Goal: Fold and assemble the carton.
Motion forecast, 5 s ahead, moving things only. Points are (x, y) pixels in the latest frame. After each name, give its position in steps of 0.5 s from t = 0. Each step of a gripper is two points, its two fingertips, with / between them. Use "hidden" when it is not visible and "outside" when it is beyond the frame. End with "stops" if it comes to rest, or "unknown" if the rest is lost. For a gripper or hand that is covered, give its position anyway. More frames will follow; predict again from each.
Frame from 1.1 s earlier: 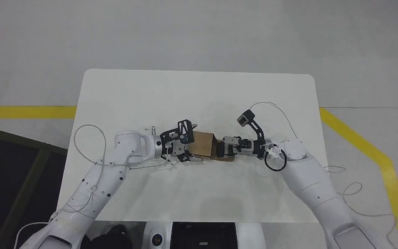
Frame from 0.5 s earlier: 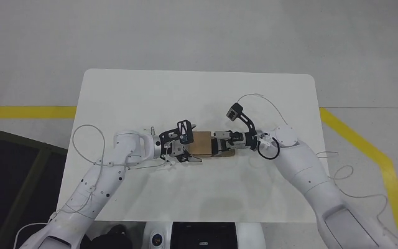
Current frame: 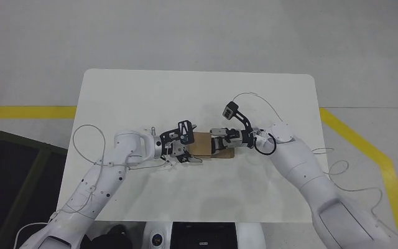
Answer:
robot's right gripper: (212, 131)/(205, 146) (217, 130)/(211, 144) (236, 130)/(228, 139) (243, 140)/(235, 148) (234, 143)/(229, 152) (232, 136)/(223, 146) (230, 135)/(217, 146) (224, 139)/(215, 148) (220, 142)/(211, 152) (220, 141)/(213, 150) (215, 145)/(213, 149)

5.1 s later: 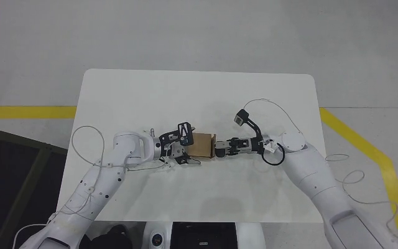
robot's left gripper: (193, 128)/(200, 165) (193, 129)/(199, 165) (193, 129)/(199, 166) (193, 129)/(199, 166) (193, 129)/(199, 166) (192, 130)/(199, 166) (192, 130)/(198, 166) (192, 130)/(198, 166) (189, 128)/(196, 163) (170, 121)/(179, 161) (147, 93)/(169, 129)
robot's right gripper: (215, 145)/(214, 150) (214, 145)/(214, 149) (215, 147)/(215, 149) (215, 146)/(215, 147) (211, 146)/(212, 146) (210, 144)/(212, 146) (215, 144)/(215, 144) (211, 143)/(211, 143) (213, 140)/(213, 140) (217, 133)/(218, 134) (229, 114)/(230, 106)

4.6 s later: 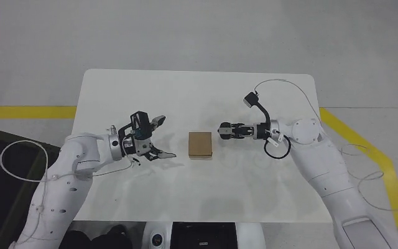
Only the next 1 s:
robot's left gripper: (165, 117)/(176, 157) (146, 89)/(169, 123) (130, 72)/(158, 101)
robot's right gripper: (218, 131)/(219, 131) (233, 107)/(235, 98) (248, 82)/(264, 70)

